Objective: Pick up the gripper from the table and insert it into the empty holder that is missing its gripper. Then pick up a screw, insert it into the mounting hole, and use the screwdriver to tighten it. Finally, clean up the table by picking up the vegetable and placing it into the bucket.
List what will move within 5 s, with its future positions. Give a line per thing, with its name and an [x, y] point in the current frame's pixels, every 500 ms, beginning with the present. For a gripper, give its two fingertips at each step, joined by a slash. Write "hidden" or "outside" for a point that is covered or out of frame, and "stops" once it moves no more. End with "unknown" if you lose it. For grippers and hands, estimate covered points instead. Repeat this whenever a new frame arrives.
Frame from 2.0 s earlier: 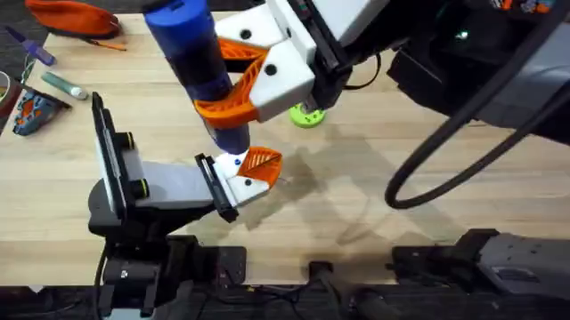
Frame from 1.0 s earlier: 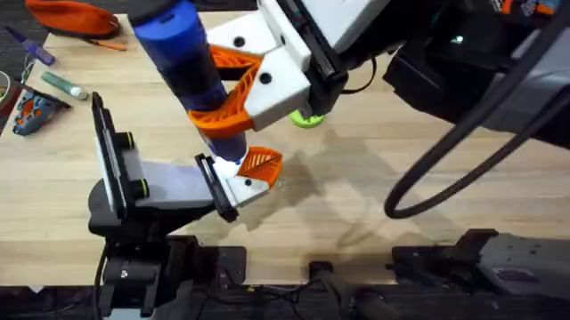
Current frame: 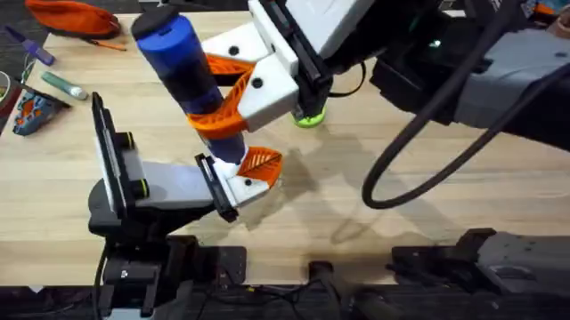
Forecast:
blue electric screwdriver: [192, 85] [192, 86] [192, 87] [192, 88] [191, 89] [190, 75] [204, 49] [248, 44] [302, 60] [357, 76] [398, 94]
right gripper: [187, 118]/[183, 67] [187, 119]/[183, 68] [187, 119]/[183, 68] [187, 119]/[183, 69] [186, 119]/[182, 71] [176, 96]/[174, 49] [178, 47]/[182, 11] [223, 26]/[230, 7] [280, 52]/[286, 34] [336, 79]/[342, 61] [379, 107]/[385, 88]

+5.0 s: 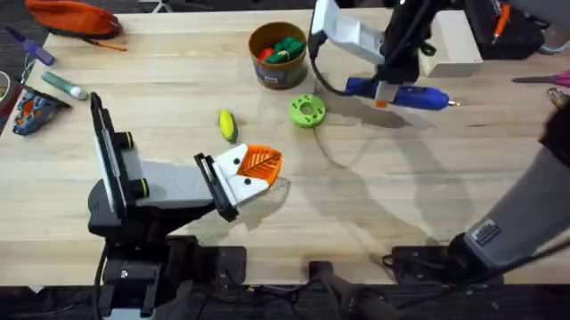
blue electric screwdriver: [398, 94] [390, 116] stops
left gripper: [281, 152]/[282, 155] [280, 151]/[281, 154] [280, 151]/[281, 154] [280, 151]/[281, 154] [280, 151]/[281, 154] [278, 149]/[283, 157] [274, 142]/[288, 165] [270, 136]/[293, 172] [260, 123]/[292, 164] [242, 98]/[282, 132] [224, 73]/[271, 99]
right gripper: [379, 107]/[385, 88] [375, 128]/[379, 109] [377, 132]/[379, 105] [375, 99]/[379, 66] [383, 44]/[405, 9] [401, 35]/[430, 16] [400, 59]/[435, 39] [398, 83]/[440, 62] [397, 98]/[444, 76] stops

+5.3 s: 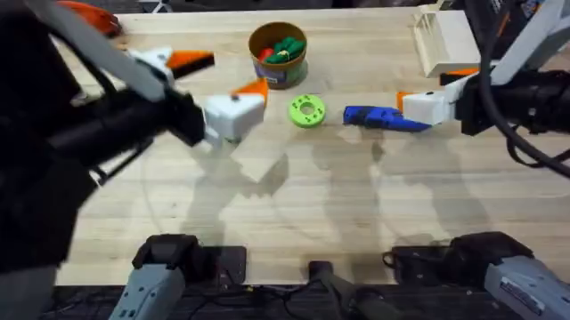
yellow and green toy corn: [228, 126] [228, 126] [228, 126] [228, 126] [228, 126] [228, 126] [225, 127] [222, 68] [234, 17] [251, 23] [261, 38]
left gripper: [214, 59]/[265, 80] [186, 59]/[246, 71] [182, 86]/[241, 86] [189, 125]/[242, 111] [200, 132]/[246, 118] [208, 138]/[248, 124] [216, 132]/[236, 130] [212, 69]/[233, 68] [224, 13]/[245, 15] [241, 20]/[262, 21] [250, 35]/[273, 35]

